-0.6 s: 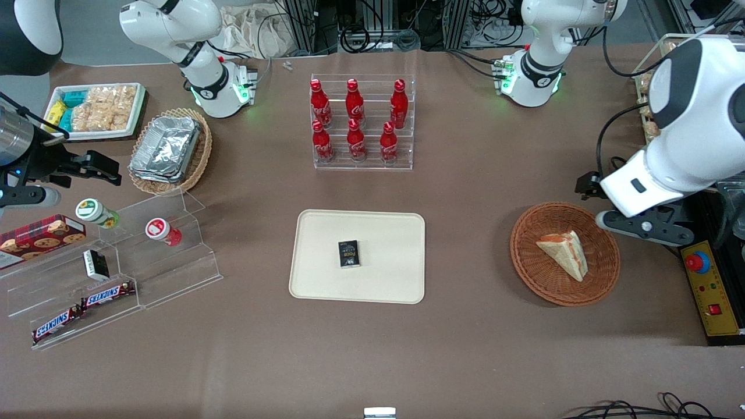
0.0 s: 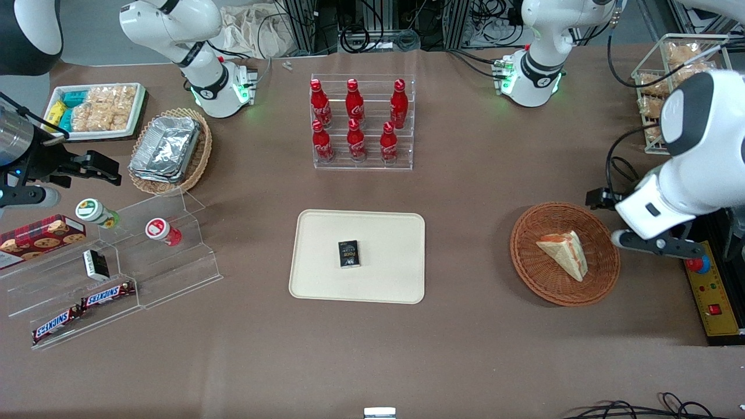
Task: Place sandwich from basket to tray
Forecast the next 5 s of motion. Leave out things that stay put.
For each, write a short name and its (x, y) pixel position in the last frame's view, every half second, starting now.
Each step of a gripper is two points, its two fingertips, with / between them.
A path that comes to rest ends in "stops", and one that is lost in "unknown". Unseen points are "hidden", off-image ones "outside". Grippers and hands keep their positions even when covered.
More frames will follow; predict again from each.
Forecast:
wrapped triangular sandwich: (565, 254) (565, 254) (565, 254) (565, 254) (565, 254) (565, 254) (556, 257) (539, 260) hidden hidden hidden
gripper: (591, 212)/(636, 218) (583, 238)/(619, 226) (570, 246)/(601, 232) (564, 255)/(591, 238) (565, 249)/(590, 230) (555, 260)/(575, 238) (558, 261)/(568, 250) (552, 259)/(558, 254) (462, 247)/(469, 245) (423, 248)/(430, 248) (404, 250)/(411, 250)

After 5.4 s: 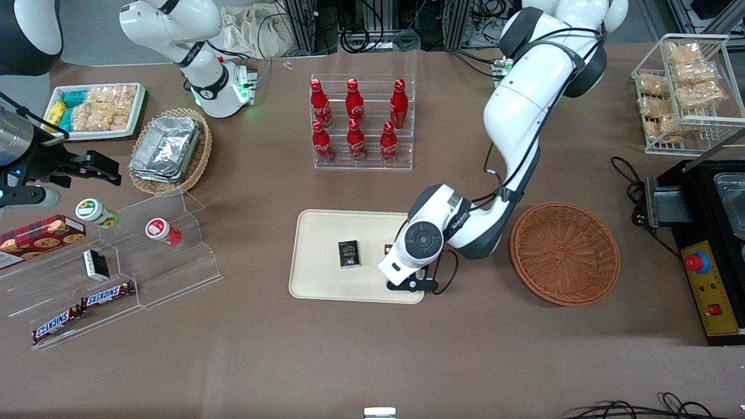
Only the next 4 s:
gripper: (404, 257)/(410, 257) (404, 257)/(411, 257) (399, 265)/(428, 264) (401, 267)/(433, 265) (418, 269)/(451, 266) (461, 261)/(501, 262) (567, 225)/(610, 232) (592, 214)/(638, 223) (577, 220)/(623, 228)

